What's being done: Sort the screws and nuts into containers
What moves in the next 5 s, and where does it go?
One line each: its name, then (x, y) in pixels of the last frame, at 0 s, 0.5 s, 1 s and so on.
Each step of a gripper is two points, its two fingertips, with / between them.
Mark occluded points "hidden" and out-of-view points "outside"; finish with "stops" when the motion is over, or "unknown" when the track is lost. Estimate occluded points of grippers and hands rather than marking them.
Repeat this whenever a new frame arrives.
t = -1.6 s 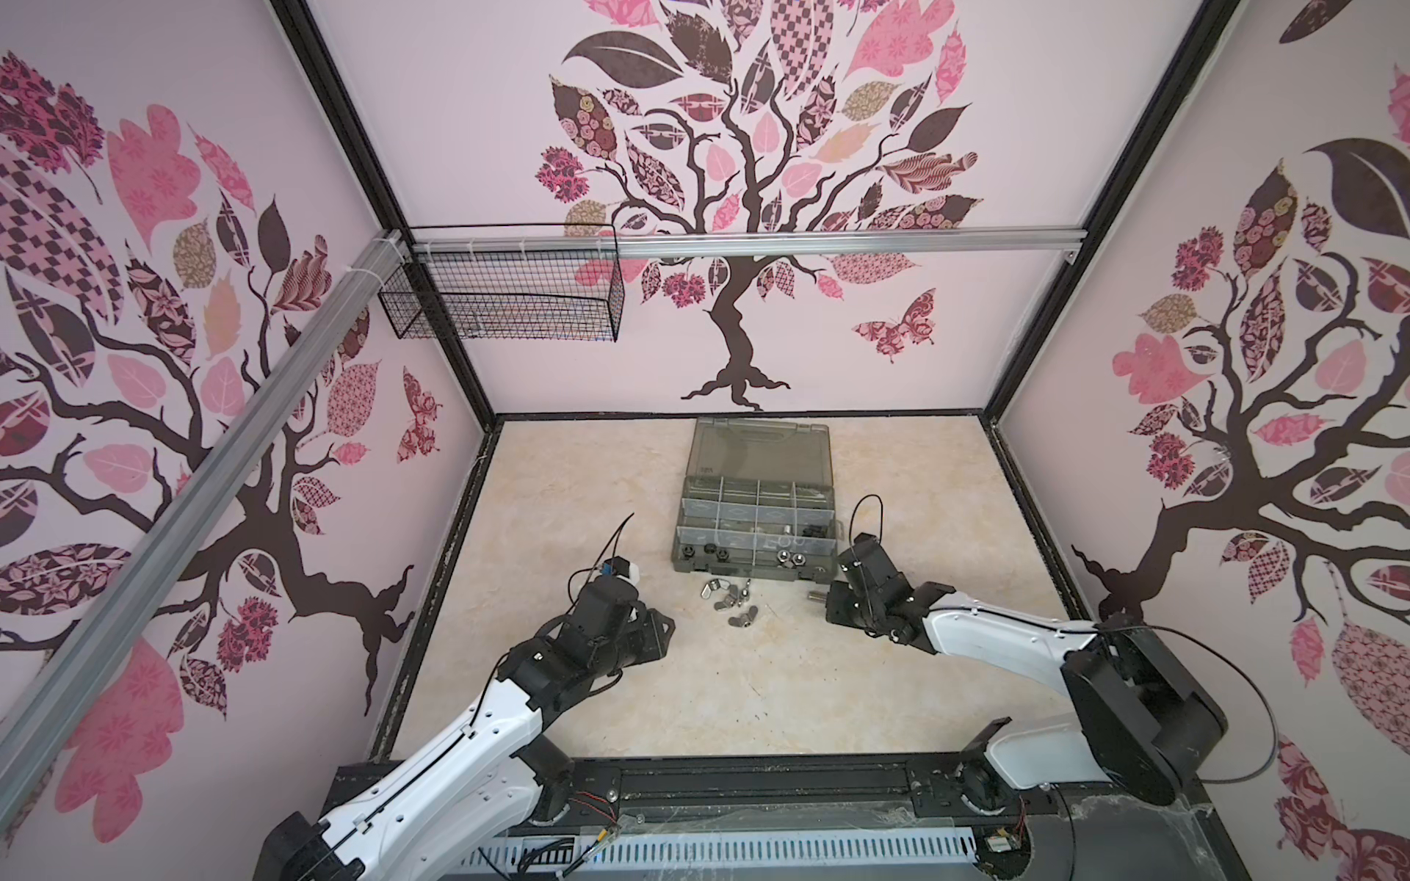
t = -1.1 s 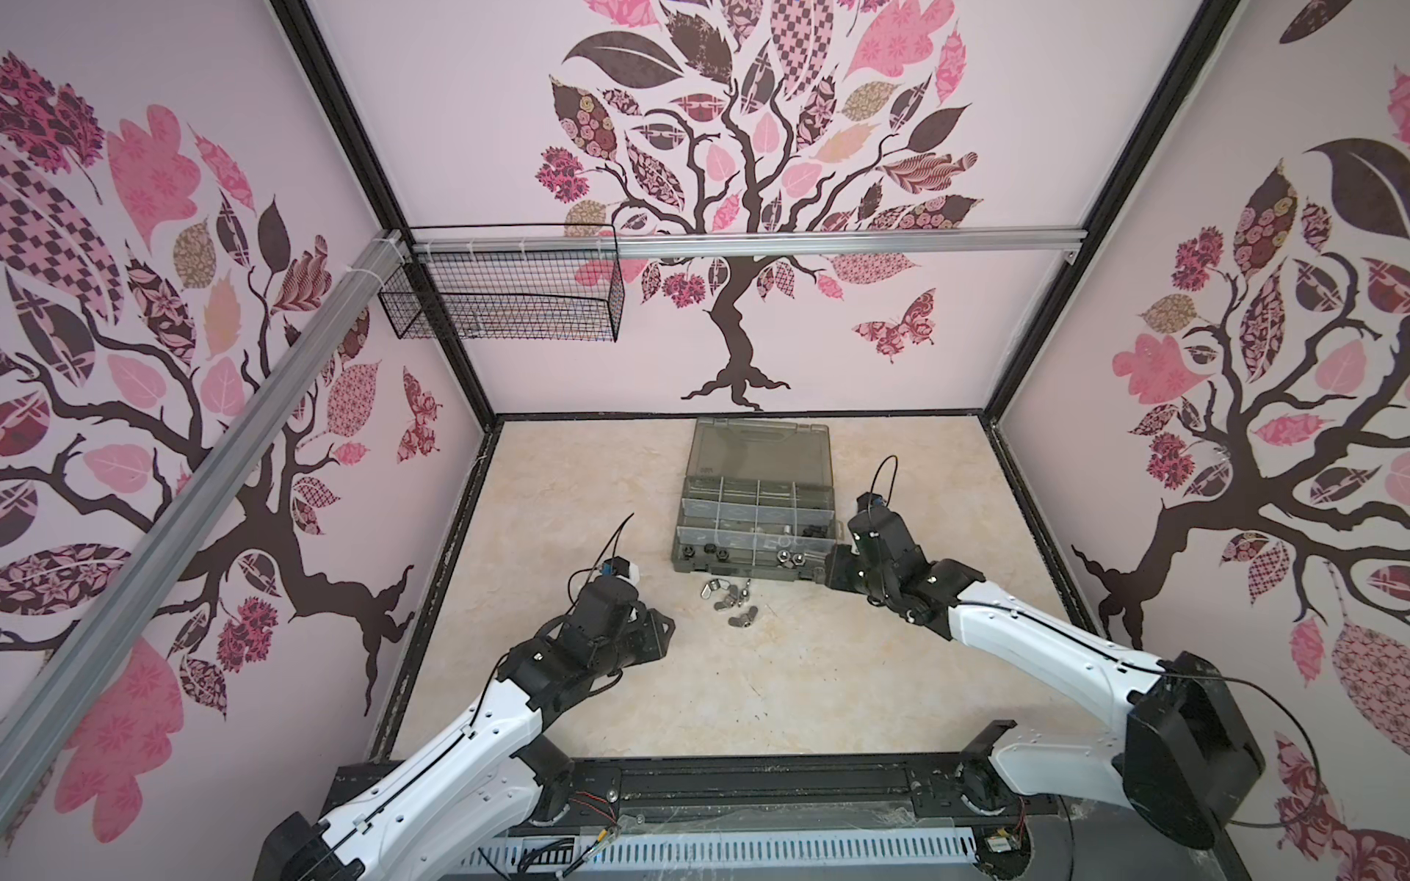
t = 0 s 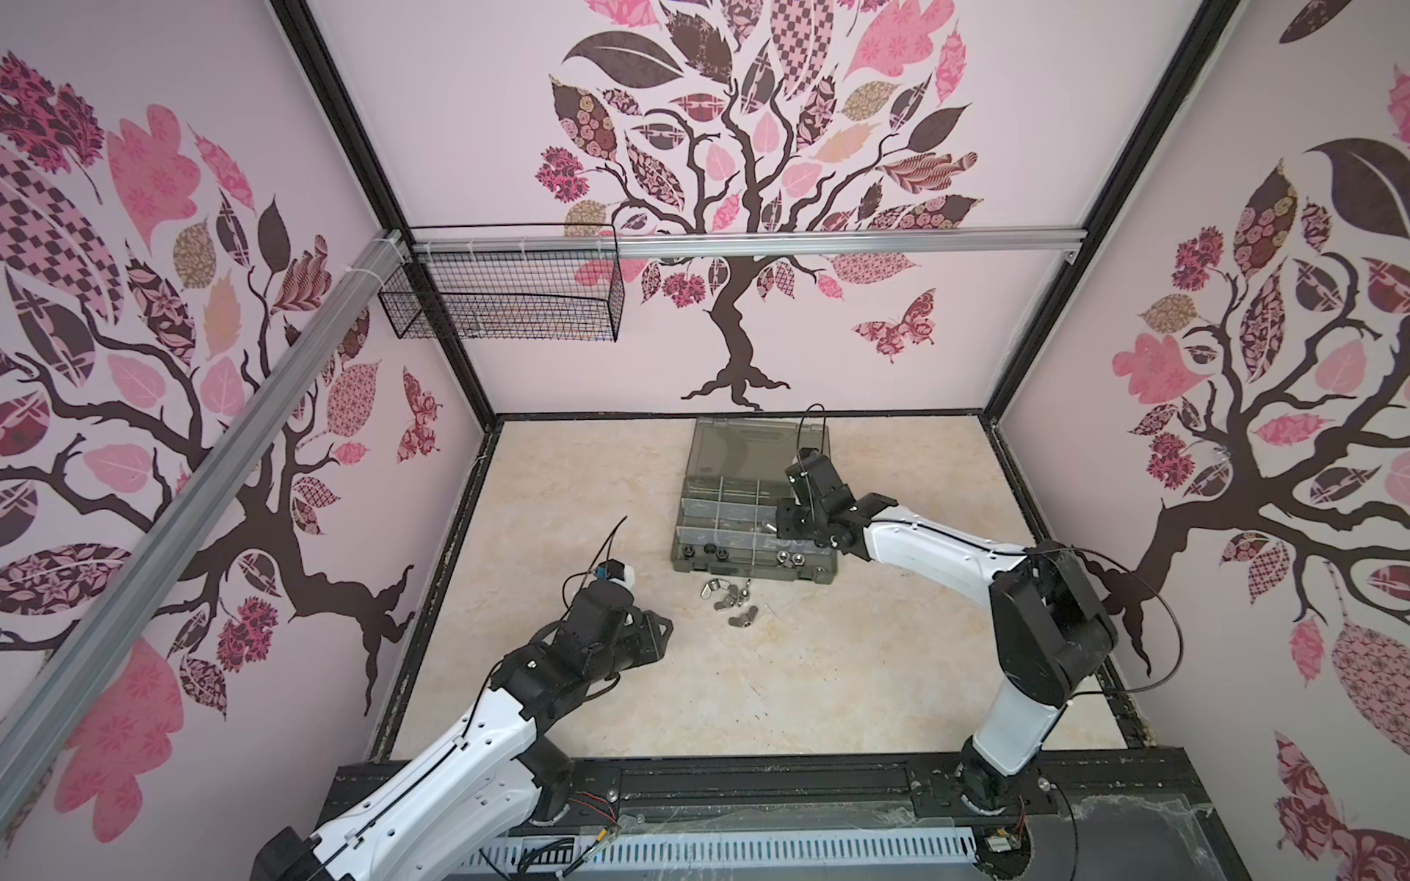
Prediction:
robot's left gripper: (658, 630)/(672, 626) (656, 632)/(671, 628) (657, 636)/(672, 633) (680, 632)/(696, 631) (718, 614)/(734, 617) (743, 610)/(758, 615) stops
robot's right gripper: (775, 516)/(799, 516) (800, 542)/(827, 542) (824, 593)/(851, 594) (835, 616)/(863, 617) (841, 625)/(868, 628) (842, 623)/(870, 627) (845, 625)/(872, 629) (847, 634)/(875, 638) stops

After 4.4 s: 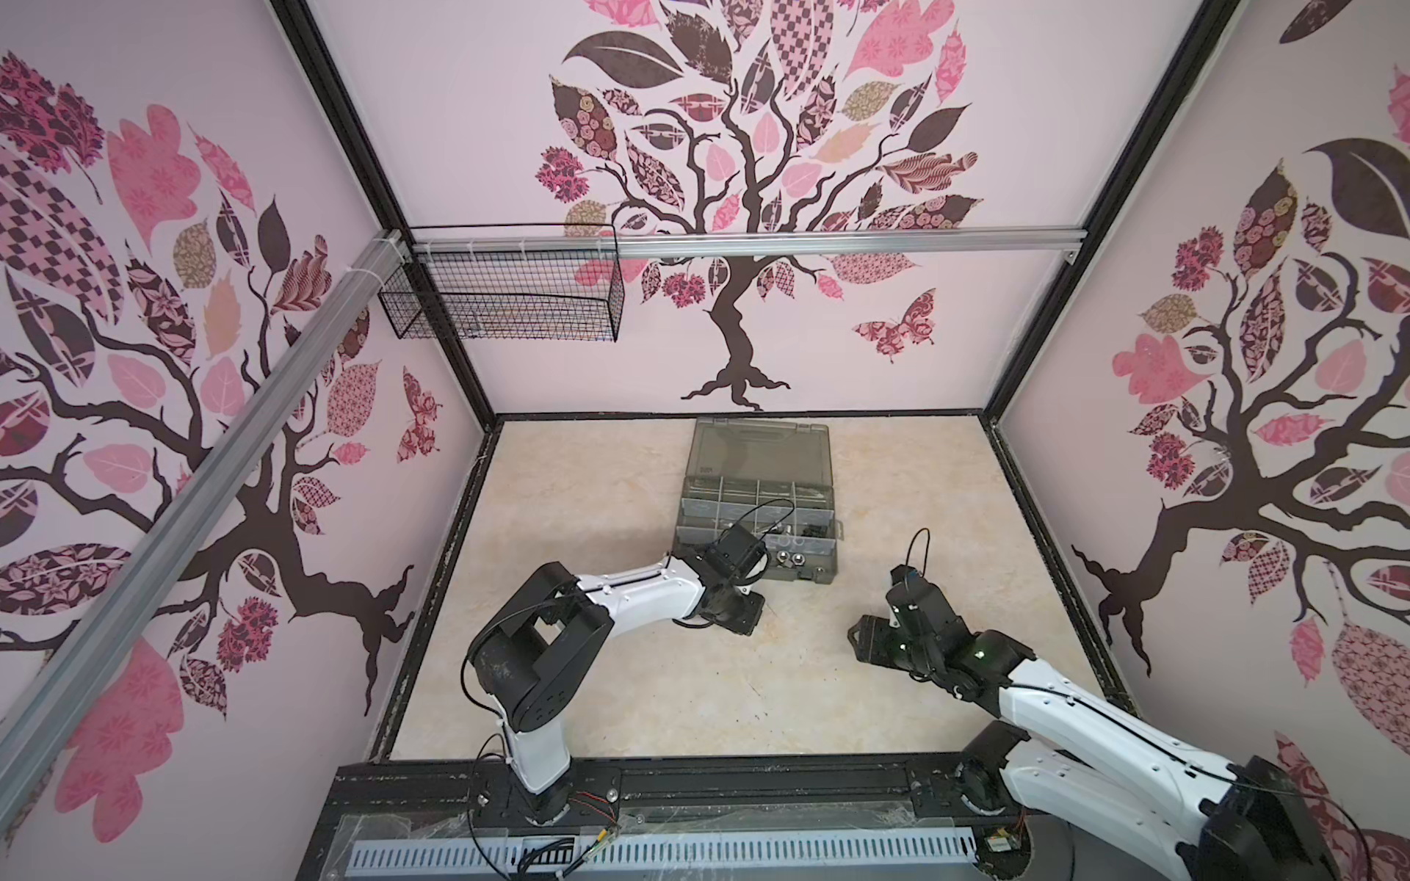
robot's left gripper: (743, 616)/(751, 619) (744, 615)/(751, 618) (735, 541)/(743, 542) (733, 504)/(740, 505) (731, 497)/(746, 497) (700, 532)/(715, 531) (668, 569)/(684, 567) (657, 598)/(672, 595) (654, 604)/(669, 600) (651, 612)/(666, 608) (651, 615)/(666, 611)
robot's right gripper: (848, 635)/(876, 640) (849, 635)/(877, 640) (852, 636)/(879, 641) (854, 636)/(883, 642) (853, 629)/(883, 635) (827, 602)/(854, 606) (784, 585)/(811, 585) (751, 596)/(779, 593) (736, 599)/(759, 596) (742, 603)/(755, 601) (750, 605)/(752, 605)

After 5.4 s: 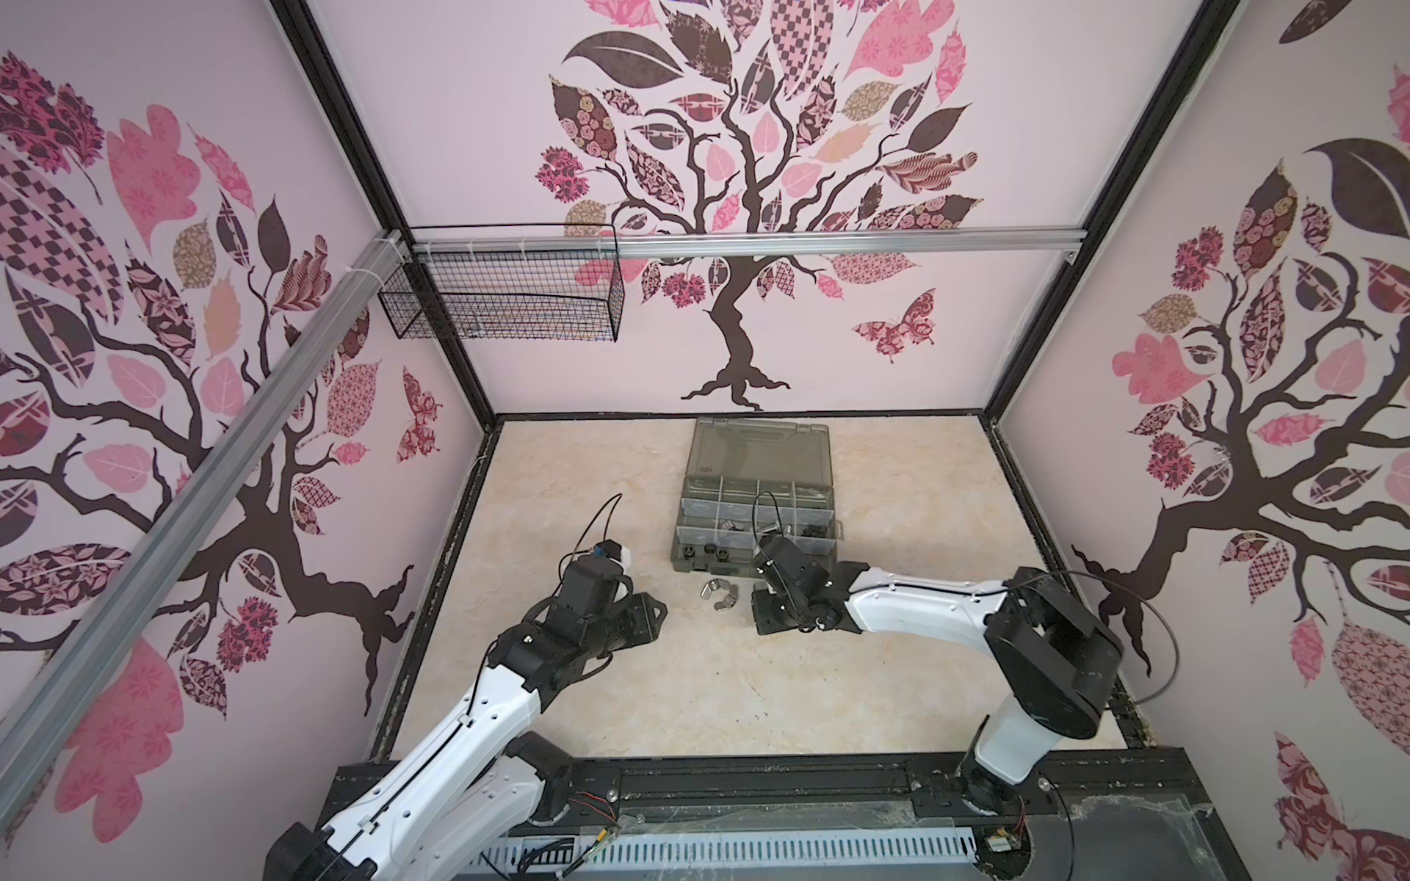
robot's left gripper: (651, 614)/(666, 610) (651, 615)/(666, 611) (649, 617)/(664, 613) (646, 620)/(661, 616) (648, 622)/(662, 618) (649, 623)/(664, 618) (655, 634)/(671, 631) (670, 633)/(686, 631) (692, 609)/(708, 609) (716, 588)/(731, 591) (726, 581)/(741, 584)
robot's right gripper: (760, 613)/(762, 613) (778, 613)/(780, 613) (738, 557)/(740, 557) (732, 512)/(734, 512) (727, 519)/(749, 512) (755, 544)/(781, 537) (798, 584)/(825, 579) (810, 607)/(837, 604) (819, 614)/(845, 614) (825, 623)/(852, 624) (825, 624)/(853, 625)

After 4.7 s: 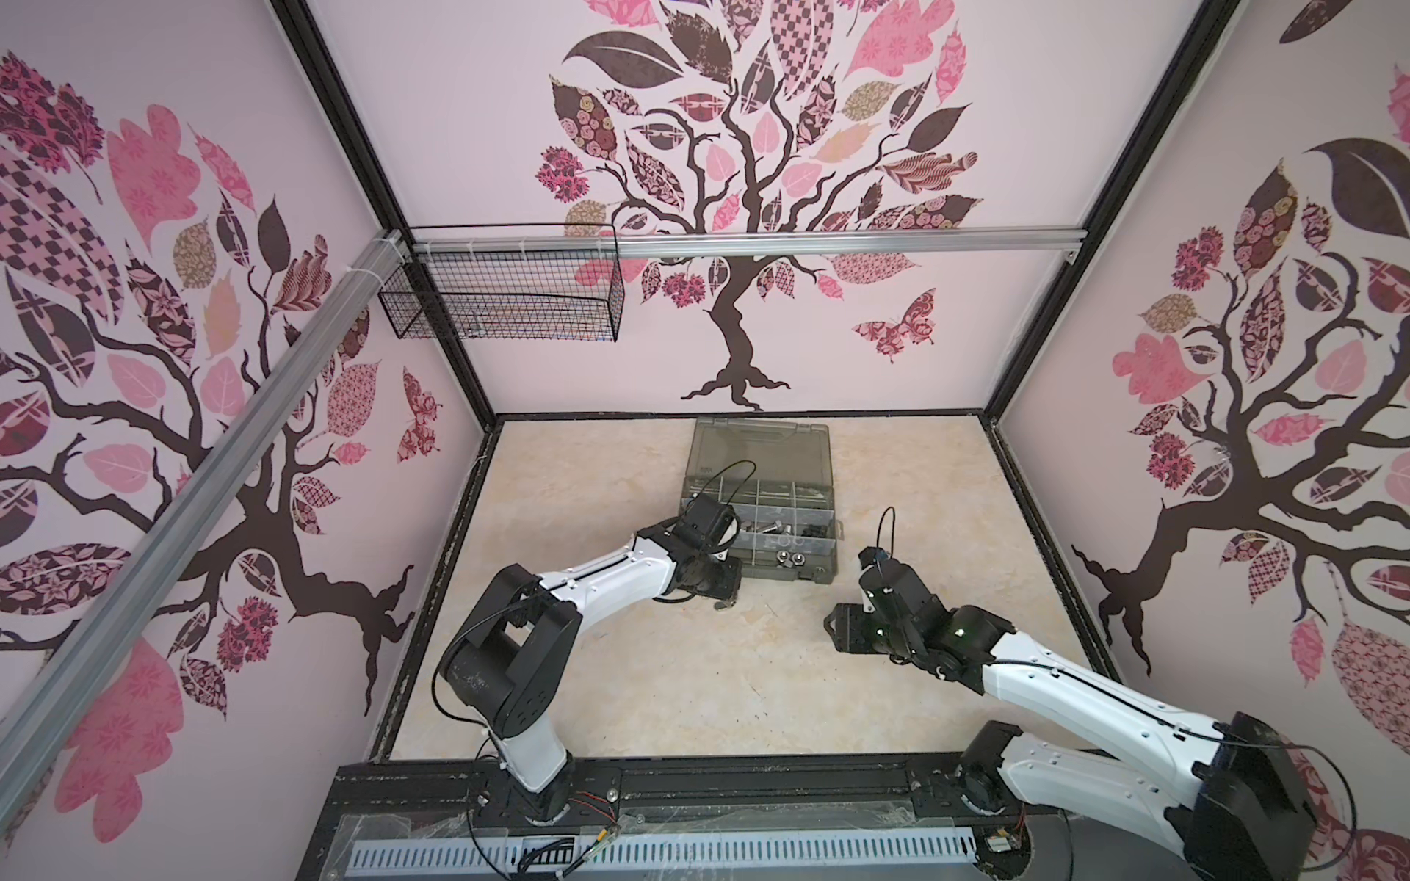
metal wing nut: (727, 597) (727, 597) hidden hidden hidden hidden hidden hidden (740, 520) stops
robot's left gripper: (723, 581)/(738, 584) (727, 581)/(742, 584) (727, 589)/(741, 592) (725, 599)/(738, 602) (729, 598)/(737, 601) (738, 557)/(746, 559) (733, 508)/(741, 509) (735, 503)/(745, 504) (728, 499)/(744, 501) (684, 542)/(702, 542) (637, 595)/(657, 592)
robot's right gripper: (825, 624)/(852, 624) (824, 624)/(852, 625) (825, 627)/(853, 628) (825, 627)/(853, 629) (827, 631)/(855, 632) (831, 634)/(859, 636) (835, 633)/(863, 635) (841, 643)/(870, 645) (841, 644)/(869, 646) (828, 645)/(856, 646) (761, 616)/(788, 611)

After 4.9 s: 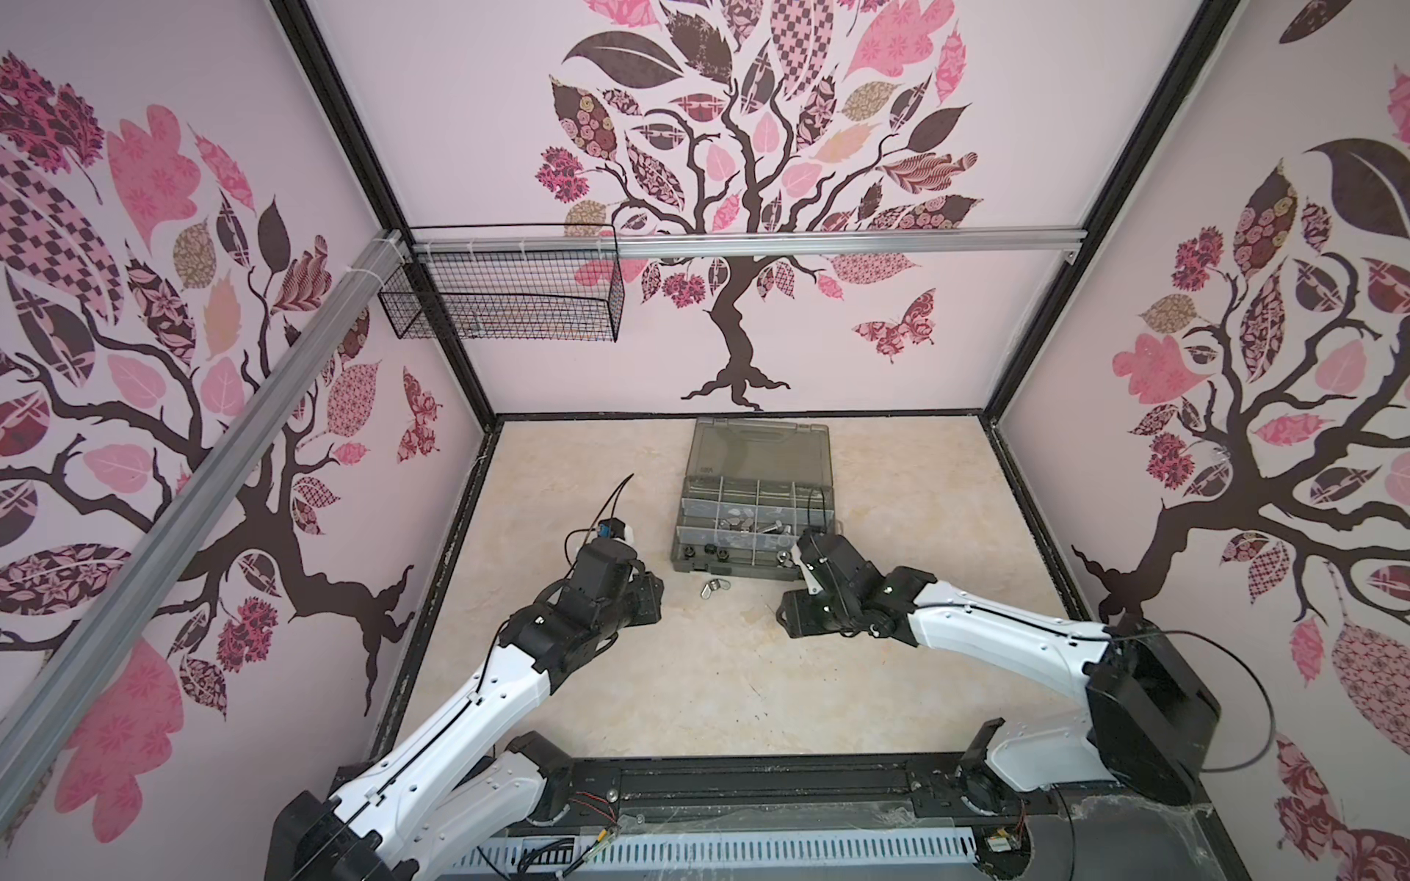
robot's left gripper: (643, 587)/(662, 584) (623, 614)/(643, 609) (619, 626)/(638, 620) (624, 629)/(642, 624) stops
robot's right gripper: (776, 619)/(804, 615) (716, 599)/(742, 590) (677, 586)/(701, 572) (677, 592)/(701, 578) (685, 600)/(708, 586) (718, 626)/(742, 611) (731, 630)/(753, 615) (743, 626)/(756, 617) (747, 624)/(755, 619) (741, 619)/(749, 613) (735, 598)/(742, 593)

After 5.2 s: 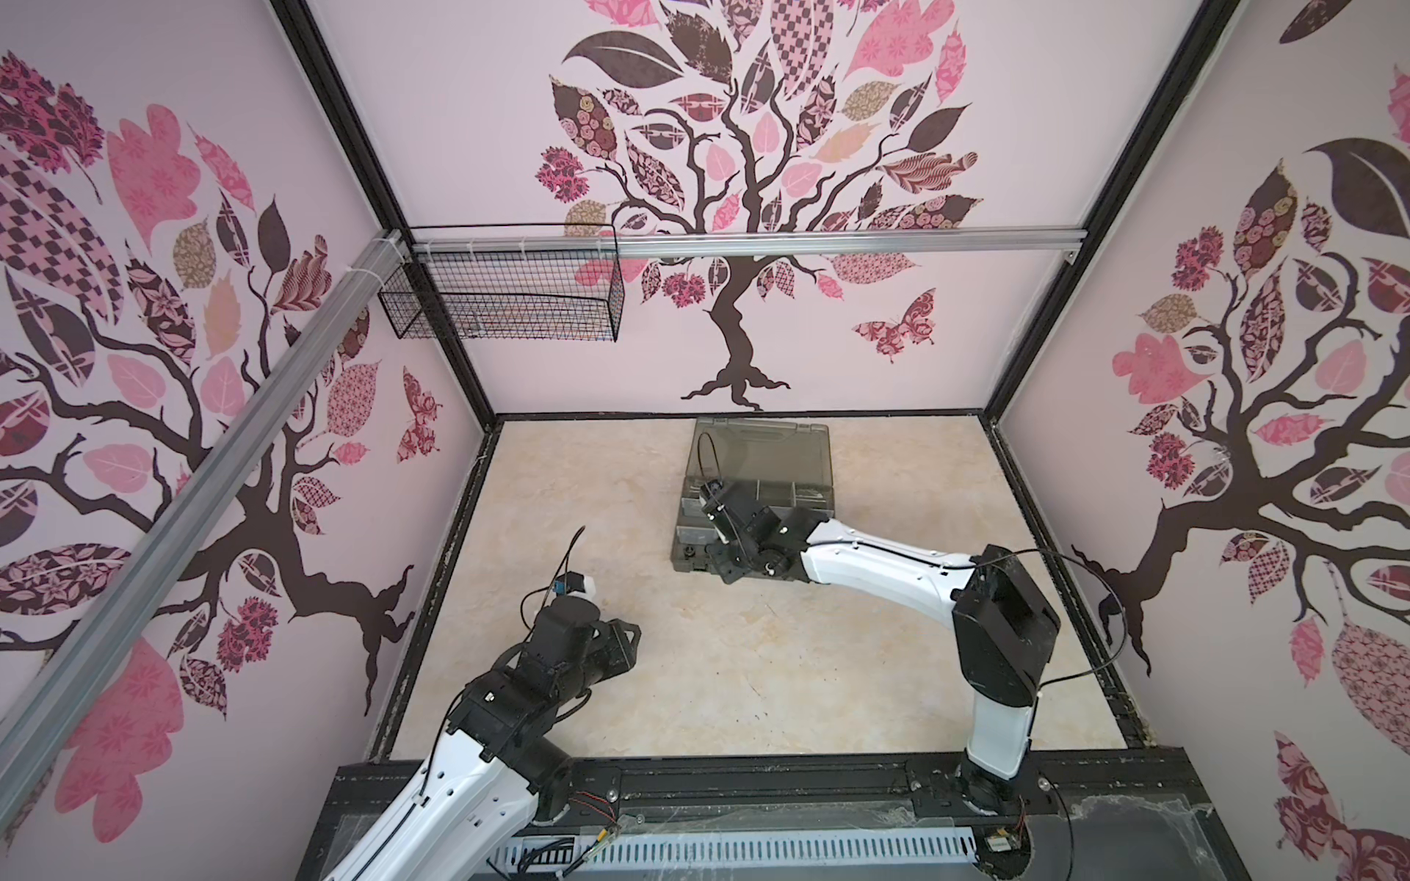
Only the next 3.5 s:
robot's left gripper: (622, 638)/(639, 631) (623, 639)/(640, 632) (623, 637)/(640, 631) (582, 590)/(613, 580) (461, 584)/(515, 545) (516, 556)/(568, 539) (531, 533)/(583, 522) (532, 532)/(583, 521)
robot's right gripper: (723, 551)/(731, 546) (730, 505)/(739, 501) (723, 515)/(751, 503) (752, 514)/(803, 494) (904, 542)/(965, 546) (916, 539)/(972, 549) (914, 522)/(966, 533) (913, 523)/(965, 533)

